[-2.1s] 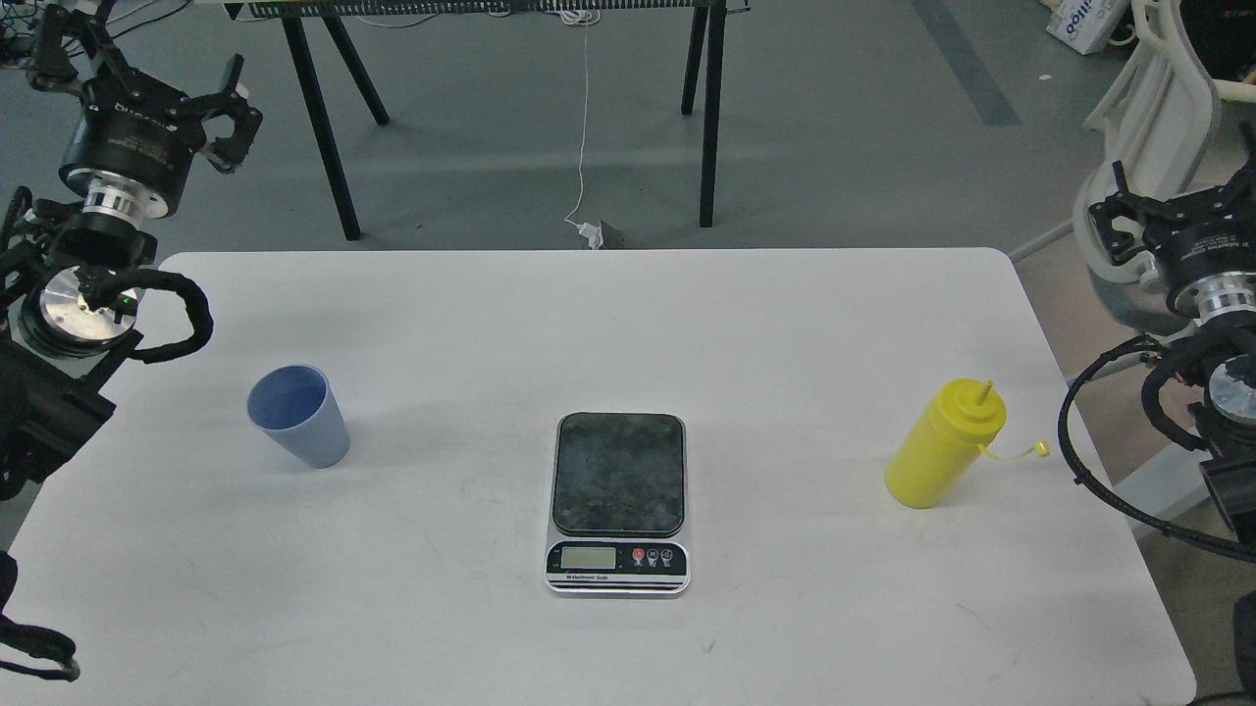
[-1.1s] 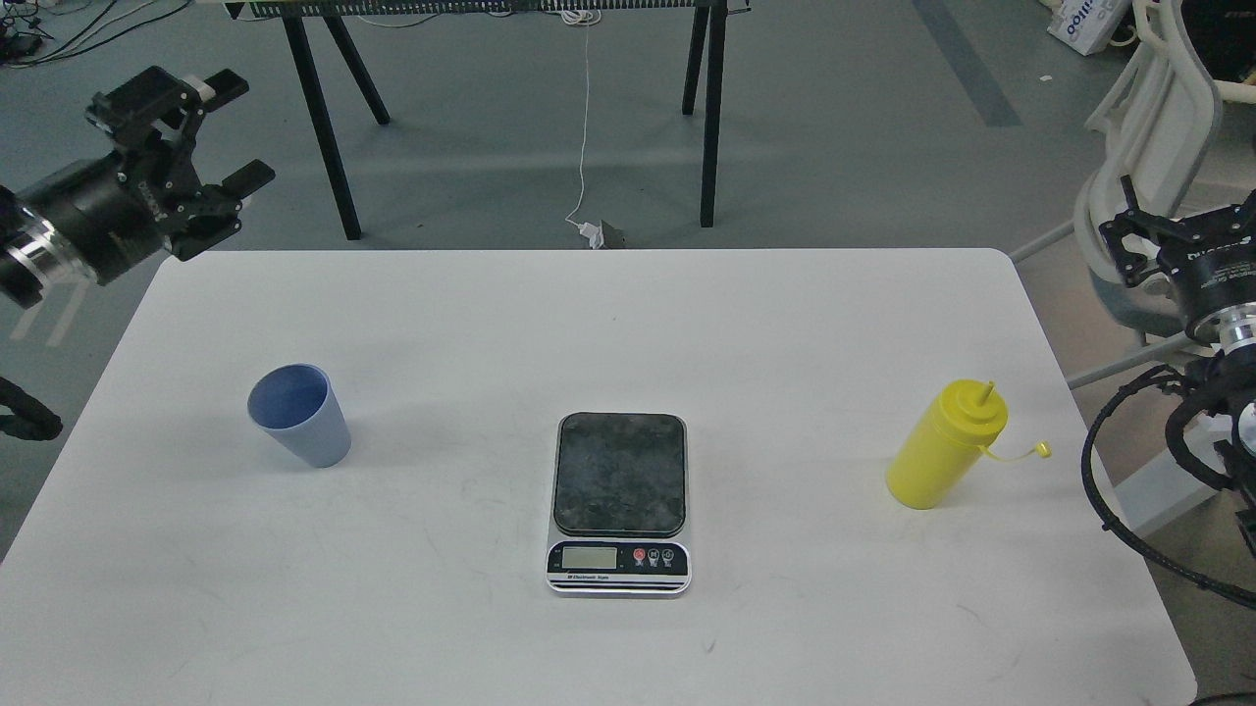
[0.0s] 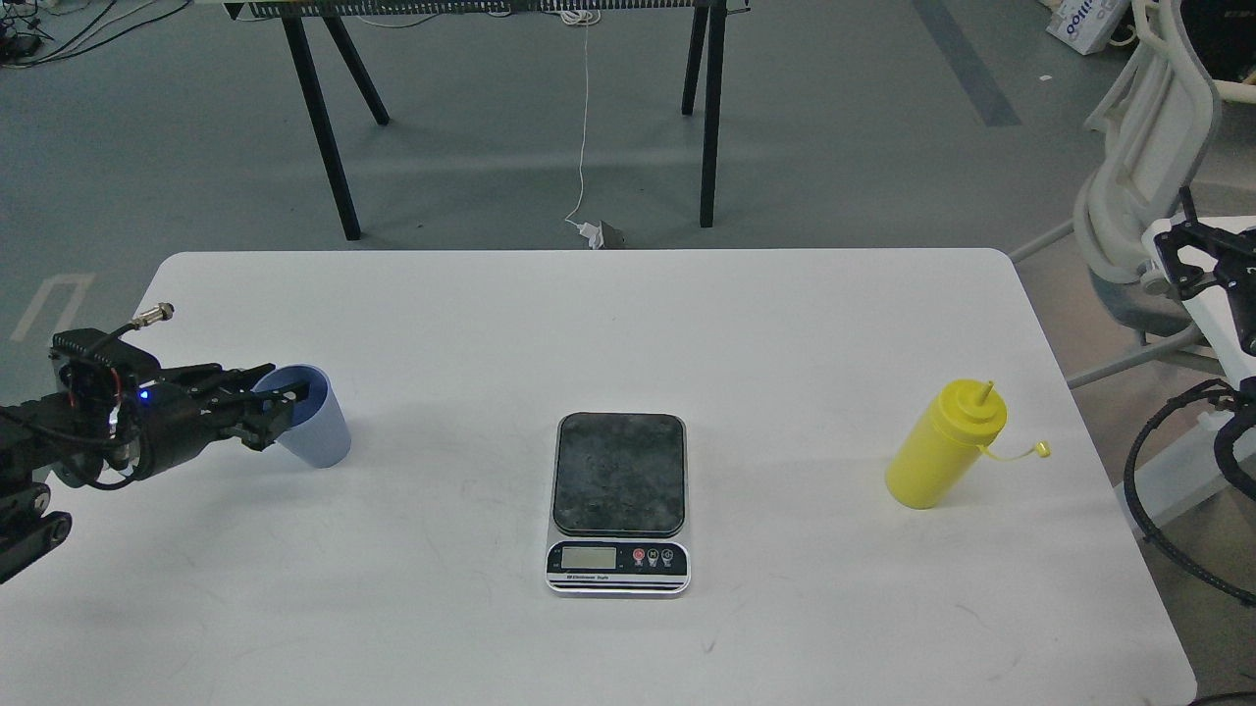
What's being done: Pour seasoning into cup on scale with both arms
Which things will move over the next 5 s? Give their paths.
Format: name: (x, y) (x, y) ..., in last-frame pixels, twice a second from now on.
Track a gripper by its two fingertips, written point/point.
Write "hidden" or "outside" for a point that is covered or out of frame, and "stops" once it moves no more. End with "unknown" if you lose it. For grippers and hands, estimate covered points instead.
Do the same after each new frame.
blue plastic cup: (300, 416) (312, 390) (433, 364) (536, 411) (600, 439) stops
yellow squeeze bottle: (946, 443) (946, 443) (946, 443) (946, 443) (946, 443) (946, 443) (946, 443) (946, 443) (946, 443) (946, 443) (983, 341)
robot's left gripper: (301, 385)/(282, 376) (287, 361)/(284, 359) (515, 283)/(513, 280) (602, 391)/(600, 387) (603, 412)/(585, 386) (638, 373)/(593, 326) (582, 21)/(574, 101) outside/(299, 11) (147, 6)/(259, 65) stops
robot's right gripper: outside/(1196, 184) outside/(1207, 183) outside/(1248, 188) outside outside outside outside/(1194, 401) (1104, 495)/(1005, 512) (1038, 448)/(946, 463) (1010, 433)/(922, 447) (974, 402)/(929, 410)

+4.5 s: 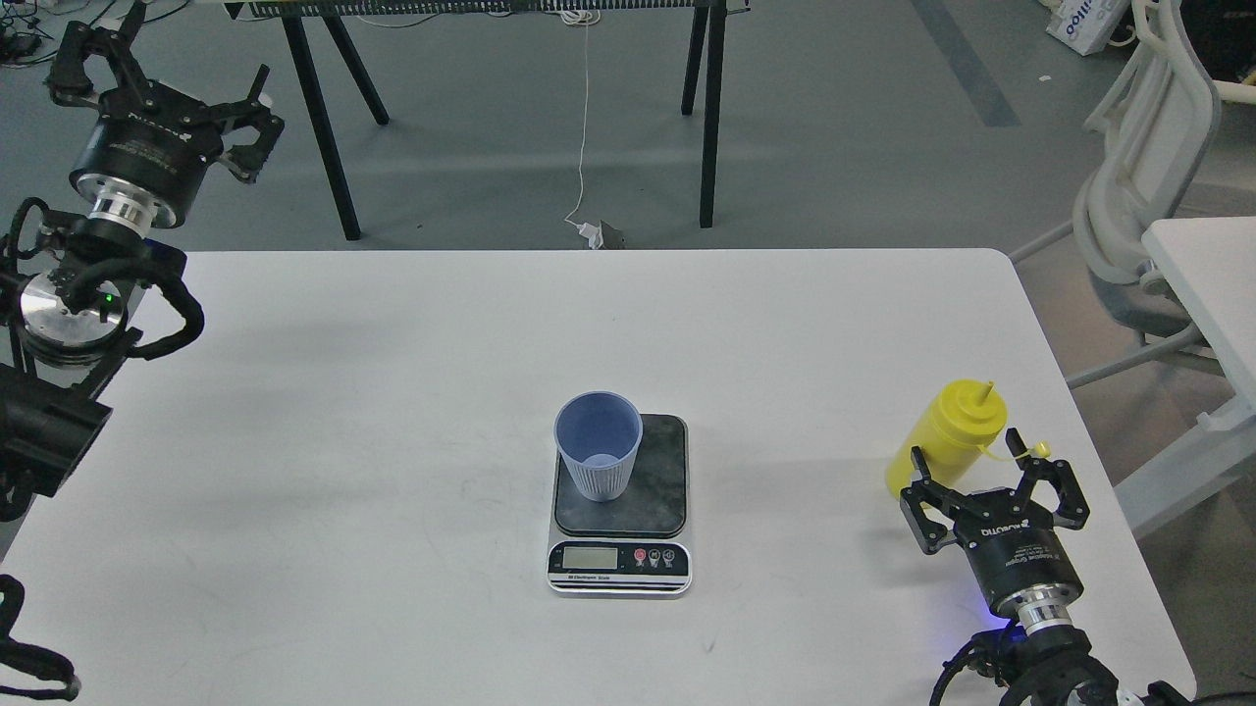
yellow squeeze bottle: (946, 443) (986, 332) (1026, 220) (908, 180) (716, 237) (571, 285) (575, 287) (658, 214) (868, 128) (986, 229) (1012, 354)
robot's left gripper: (145, 13)/(257, 71) (148, 14)/(258, 73) outside/(222, 43) outside/(212, 43) outside/(213, 44) outside/(195, 51) outside/(198, 48) outside/(189, 32) outside/(193, 19) outside/(196, 23) outside/(208, 23)
robot's right gripper: (1010, 430)/(923, 445) (969, 402)/(932, 408) (1072, 216)/(1035, 238) (852, 121)/(845, 149) (606, 254)/(623, 254) (547, 329)/(564, 316) (548, 340)/(564, 326) (617, 238)/(634, 235) (825, 112)/(825, 136) (974, 185)/(951, 210) (1014, 313)/(985, 329)

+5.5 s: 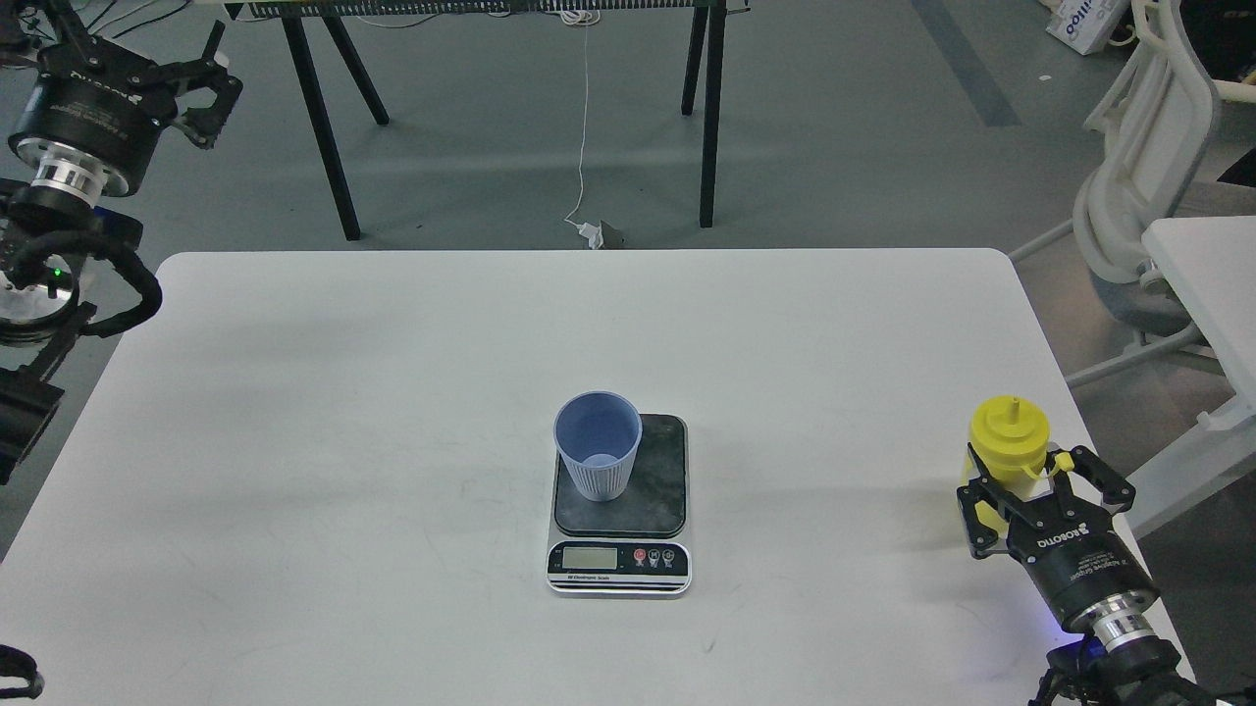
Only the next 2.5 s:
yellow squeeze bottle: (1007, 463) (1013, 477) (1039, 496) (1056, 504) stops
robot's right gripper: (1017, 426)/(983, 437) (1032, 440)/(969, 459) (1076, 467)/(984, 493) (1208, 493)/(1114, 537) outside/(1245, 207) outside/(1138, 31)

